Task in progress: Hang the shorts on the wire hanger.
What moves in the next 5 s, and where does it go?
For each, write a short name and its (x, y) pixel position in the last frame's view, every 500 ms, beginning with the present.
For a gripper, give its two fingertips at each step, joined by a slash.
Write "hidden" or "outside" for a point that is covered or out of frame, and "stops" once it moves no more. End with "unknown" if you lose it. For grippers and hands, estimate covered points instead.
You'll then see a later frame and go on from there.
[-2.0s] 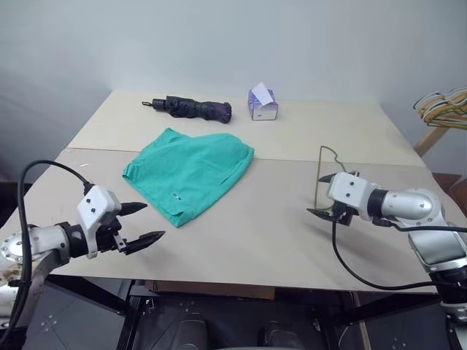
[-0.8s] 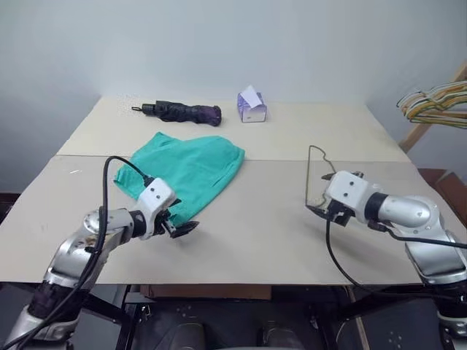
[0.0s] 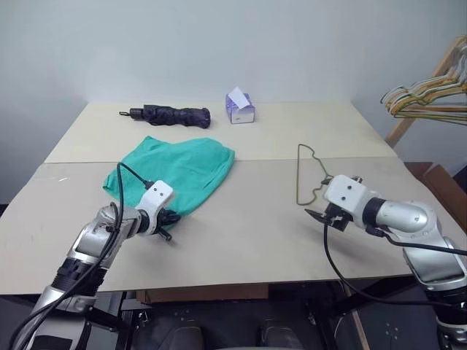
turquoise shorts: (169, 177) (169, 187) (174, 201) (174, 201) (193, 201) (212, 222) (236, 89) (230, 162) (232, 197) stops
green wire hanger: (315, 176) (315, 175) (322, 178) (325, 179) (327, 179) (315, 176) (318, 173) (307, 172) (316, 176) stops
left gripper: (178, 214)/(182, 217) (170, 226)/(173, 229) (155, 247)/(158, 250) (141, 246)/(143, 249) (156, 244)/(159, 247) (158, 243)/(161, 247) (142, 40)/(145, 41) (157, 181)/(158, 184) (155, 235)/(157, 238) (158, 227)/(160, 230) (156, 226)/(157, 230)
right gripper: (320, 182)/(304, 210) (277, 176)/(265, 203) (242, 177)/(238, 199) (237, 184)/(236, 188) (273, 188)/(273, 191) (287, 236)/(287, 239) (305, 85)/(304, 89) (285, 190)/(285, 193) (287, 217)/(287, 221) (274, 218)/(274, 245) (278, 230)/(278, 237)

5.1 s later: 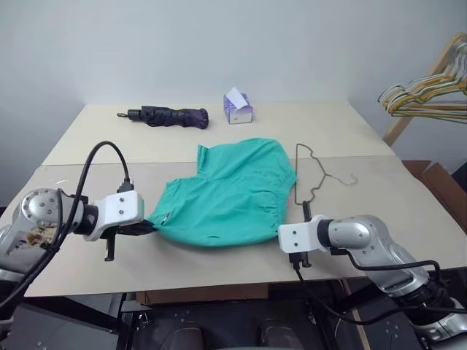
turquoise shorts: (231, 197) (232, 198) (217, 78) (208, 186) (199, 215) (197, 220) (193, 222) (191, 223) (185, 225) stops
green wire hanger: (314, 176) (317, 176) (317, 174) (306, 175) (313, 176) (312, 176) (310, 176) (310, 176) (304, 175) (301, 166) (296, 155)
left gripper: (155, 226)/(157, 230) (166, 209)/(168, 212) (127, 42)/(130, 43) (142, 223)/(143, 226) (125, 274)/(126, 281) (142, 242)/(142, 263) (172, 192)/(175, 230) (184, 192)/(188, 229) (197, 186)/(201, 223) (199, 168)/(210, 191) (199, 145)/(219, 150)
right gripper: (279, 232)/(279, 236) (279, 215)/(279, 219) (280, 76)/(279, 80) (268, 201)/(269, 204) (266, 236)/(268, 241) (278, 215)/(274, 226) (285, 184)/(272, 198) (296, 184)/(287, 198) (296, 191)/(290, 196) (295, 185)/(291, 189) (294, 177)/(292, 180)

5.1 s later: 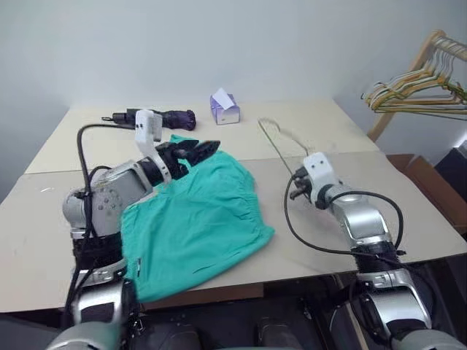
green wire hanger: (295, 152) (251, 118) (235, 124) (233, 135) (208, 111) (191, 90) (191, 89) (190, 94) (189, 100) (187, 106) (187, 102)
left gripper: (199, 141)/(220, 142) (217, 119)/(223, 119) (219, 124)/(223, 124) (220, 131)/(223, 132) (192, 116)/(195, 117) (168, 99)/(171, 101) (168, 99)/(170, 101) (169, 104)/(172, 106) (170, 109)/(173, 112) (171, 114)/(174, 117) (169, 110)/(172, 113)
right gripper: (293, 175)/(292, 178) (265, 165)/(263, 168) (254, 170)/(253, 173) (256, 172)/(249, 182) (267, 168)/(253, 188) (244, 183)/(237, 195) (231, 188)/(226, 196) (232, 186)/(229, 192) (237, 183)/(234, 188) (241, 180)/(239, 184) (235, 184)/(232, 190)

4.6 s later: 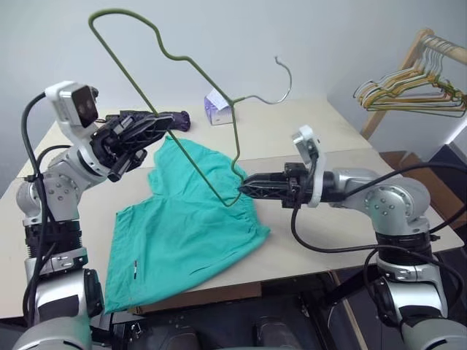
turquoise shorts: (182, 227) (183, 227) (183, 227) (183, 227) (187, 225) (188, 224) (189, 224) (190, 223) (190, 222) (193, 219) (196, 212)
green wire hanger: (186, 106) (188, 101) (189, 95) (202, 92) (262, 144) (307, 203) (304, 216) (286, 207) (272, 204) (261, 189) (257, 165)
left gripper: (171, 115)/(174, 118) (169, 109)/(172, 112) (167, 102)/(170, 105) (181, 121)/(185, 128) (183, 165)/(191, 181) (182, 190)/(192, 211) (184, 194)/(194, 217) (183, 197)/(193, 220) stops
right gripper: (242, 181)/(237, 189) (233, 184)/(230, 190) (225, 188)/(223, 191) (224, 181)/(223, 184) (274, 206)/(273, 208) (316, 246)/(316, 248) (316, 255)/(316, 257) (304, 246)/(303, 248) (300, 241)/(299, 244) (289, 226)/(289, 228) (279, 208)/(278, 211)

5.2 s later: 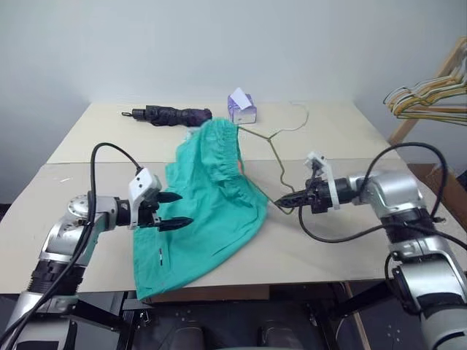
turquoise shorts: (198, 209) (190, 214) (182, 217) (178, 221) (176, 222) (176, 221) (173, 219) (170, 217) (170, 217) (185, 213) (201, 209)
green wire hanger: (255, 155) (241, 163) (220, 166) (208, 174) (206, 175) (202, 169) (198, 155) (196, 145) (196, 144) (200, 150) (202, 152)
left gripper: (182, 198)/(193, 220) (180, 181)/(190, 205) (158, 136)/(164, 169) (163, 143)/(161, 174) (175, 162)/(171, 179) (172, 168)/(171, 171) (168, 158)/(167, 161) (167, 151)/(166, 153) (167, 149)/(166, 152) (169, 156)/(167, 159) (172, 157)/(171, 160)
right gripper: (275, 201)/(274, 203) (261, 200)/(261, 203) (256, 193)/(256, 196) (247, 198)/(247, 201) (247, 200)/(247, 203) (255, 185)/(251, 196) (267, 173)/(255, 194) (256, 190)/(242, 205) (233, 195)/(223, 201) (247, 184)/(247, 187) (266, 174)/(265, 177)

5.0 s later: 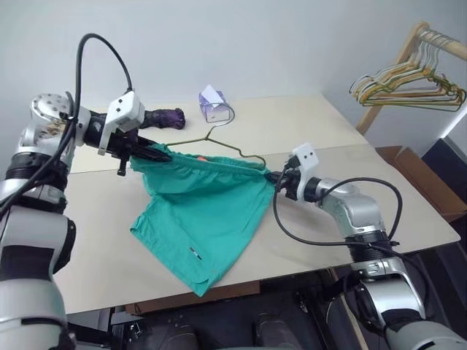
turquoise shorts: (201, 209) (211, 202) (219, 194) (221, 188) (221, 193) (221, 193) (221, 194) (220, 195) (261, 191) (312, 187) (367, 180)
green wire hanger: (202, 152) (199, 152) (197, 150) (203, 151) (205, 149) (204, 149) (203, 149) (202, 151) (271, 149) (357, 148) (443, 144)
left gripper: (172, 157)/(171, 160) (168, 158)/(166, 161) (166, 157)/(165, 160) (171, 158)/(170, 161) (174, 157)/(173, 160) (173, 156)/(172, 159) (172, 155)/(171, 158) (174, 152)/(174, 157) (171, 128)/(183, 152) (179, 119)/(193, 146) (187, 110)/(203, 141)
right gripper: (266, 174)/(265, 177) (271, 161)/(270, 163) (273, 149)/(272, 152) (259, 131)/(258, 134) (255, 143)/(253, 151) (261, 136)/(253, 159) (261, 145)/(250, 164) (257, 155)/(249, 163) (302, 153)/(296, 160) (360, 150)/(356, 155) (420, 141)/(417, 144)

